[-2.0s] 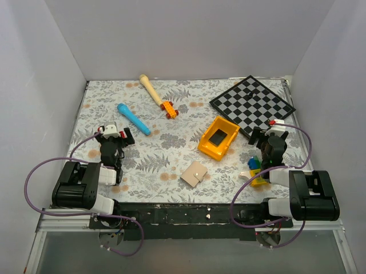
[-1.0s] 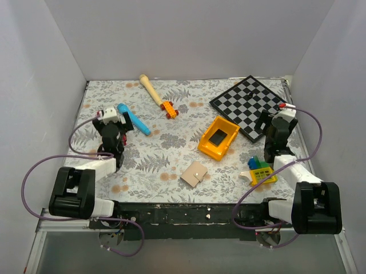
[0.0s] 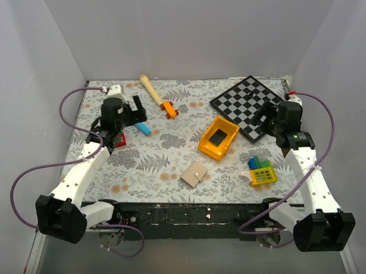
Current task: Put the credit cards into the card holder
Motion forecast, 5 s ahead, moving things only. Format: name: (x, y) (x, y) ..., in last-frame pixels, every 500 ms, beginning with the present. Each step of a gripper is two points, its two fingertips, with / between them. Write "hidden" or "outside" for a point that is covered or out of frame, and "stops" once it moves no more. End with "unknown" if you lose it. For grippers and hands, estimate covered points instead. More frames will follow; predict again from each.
robot's left gripper: (125, 115)/(145, 110) (166, 141)/(186, 146) (184, 131)/(201, 137) (178, 166)/(194, 172) (181, 167)/(196, 171) (182, 169)/(195, 173) (180, 169)/(193, 172) (181, 170)/(192, 171) (188, 173)/(197, 175) (193, 177)/(197, 178) (191, 177)/(197, 178)
robot's right gripper: (252, 118)/(269, 127) (233, 148)/(250, 155) (236, 159)/(251, 167) (218, 173)/(231, 178) (208, 171)/(219, 176) (201, 169)/(207, 172) (204, 170)/(204, 170) (207, 168)/(207, 168) (210, 175)/(210, 175) (203, 178)/(203, 178) (206, 178)/(206, 178)

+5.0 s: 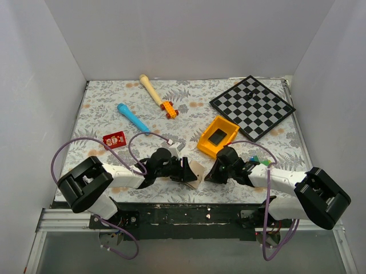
beige card holder: (193, 175) (194, 175) (195, 173) (199, 170) (200, 169) (200, 169) (200, 168) (200, 162) (201, 164) stops
robot's left gripper: (191, 177)/(197, 178) (191, 178)/(196, 179) (193, 177)/(194, 177) (197, 170)/(199, 170) (198, 174)/(200, 175) (199, 173)/(201, 174) (197, 171)/(199, 172) (196, 165)/(197, 166) (196, 167)/(198, 168) (197, 170)/(199, 170) (197, 171)/(198, 172)
robot's right gripper: (206, 178)/(206, 178) (206, 178)/(206, 178) (208, 177)/(212, 179) (204, 168)/(210, 170) (203, 169)/(209, 171) (203, 170)/(207, 171) (203, 169)/(203, 169) (212, 179)/(212, 179) (203, 167)/(209, 169) (199, 166)/(205, 169) (199, 167)/(206, 170)

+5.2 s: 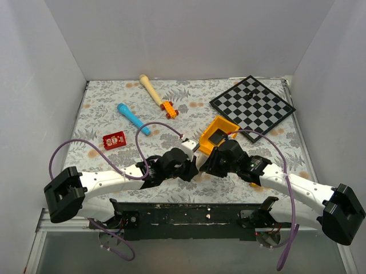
beige card holder: (201, 165) (201, 164) (202, 164) (202, 163) (205, 164) (206, 164) (201, 170) (205, 175) (210, 180) (213, 183) (214, 184)
robot's left gripper: (197, 171)/(198, 172) (197, 170)/(198, 171) (198, 165)/(200, 166) (197, 167)/(199, 168) (201, 168)/(202, 169) (202, 167)/(203, 168) (173, 165)/(188, 167) (172, 165)/(186, 166) (179, 168)/(192, 170) (190, 171)/(200, 174) (193, 174)/(202, 176)
robot's right gripper: (201, 168)/(206, 170) (206, 171)/(207, 172) (217, 177)/(219, 178) (211, 165)/(219, 168) (210, 167)/(217, 169) (212, 167)/(212, 167) (208, 172)/(208, 172) (206, 172)/(206, 172) (230, 188)/(230, 188) (234, 193)/(234, 193) (237, 198)/(237, 198)

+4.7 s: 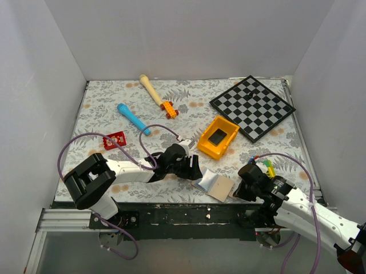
beige card holder: (213, 184) (215, 185) (217, 186) (215, 183) (199, 175) (195, 172) stops
robot's left gripper: (192, 173)/(202, 176) (194, 175)/(202, 177) (202, 180)/(205, 181) (202, 179)/(202, 180) (197, 173)/(198, 173) (186, 174)/(187, 174) (185, 174)/(186, 174) (180, 171)/(181, 171) (185, 167)/(186, 167) (181, 163)/(182, 163) (179, 167)/(180, 167)
robot's right gripper: (235, 195)/(235, 195) (237, 198)/(237, 198) (236, 197)/(236, 197) (230, 191)/(230, 191) (214, 181)/(214, 181) (214, 178)/(220, 179) (205, 158)/(208, 158) (195, 169)/(195, 169) (198, 177)/(198, 177) stops

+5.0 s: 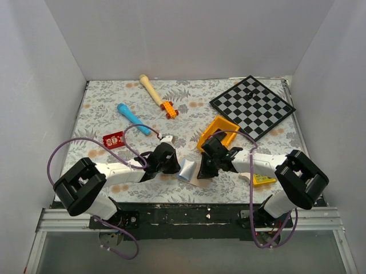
beige card holder: (193, 173) (193, 173) (193, 173) (195, 172) (200, 174) (202, 174) stops
robot's left gripper: (179, 167)/(180, 167) (175, 168)/(176, 168) (176, 168)/(177, 168) (183, 170)/(183, 170) (184, 172)/(184, 172) (185, 172)/(186, 172) (190, 172)/(191, 172) (197, 175)/(198, 175) (204, 177)/(205, 177) stops
robot's right gripper: (198, 177)/(198, 177) (198, 177)/(198, 177) (198, 177)/(198, 177) (198, 177)/(198, 177) (209, 176)/(209, 176) (211, 172)/(212, 172) (209, 178)/(209, 178) (209, 178)/(209, 178) (209, 178)/(209, 178) (216, 172)/(216, 173) (212, 173)/(213, 173)

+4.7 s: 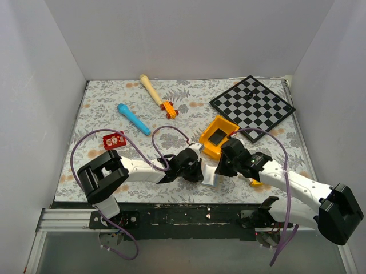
robot's left gripper: (202, 178)/(203, 178) (202, 177)/(203, 178) (197, 171)/(198, 172) (193, 175)/(194, 175) (193, 175)/(194, 175) (194, 175)/(194, 175) (194, 175)/(195, 175) (192, 176)/(192, 176) (196, 173)/(197, 173) (199, 175)/(200, 175) (198, 175)/(199, 175)
robot's right gripper: (216, 172)/(216, 172) (211, 175)/(212, 175) (209, 174)/(210, 174) (213, 175)/(215, 176) (214, 176)/(215, 176) (208, 174)/(209, 174) (202, 173)/(203, 173) (200, 173)/(202, 173) (200, 173)/(202, 173) (201, 173)/(202, 173) (205, 173)/(205, 173)

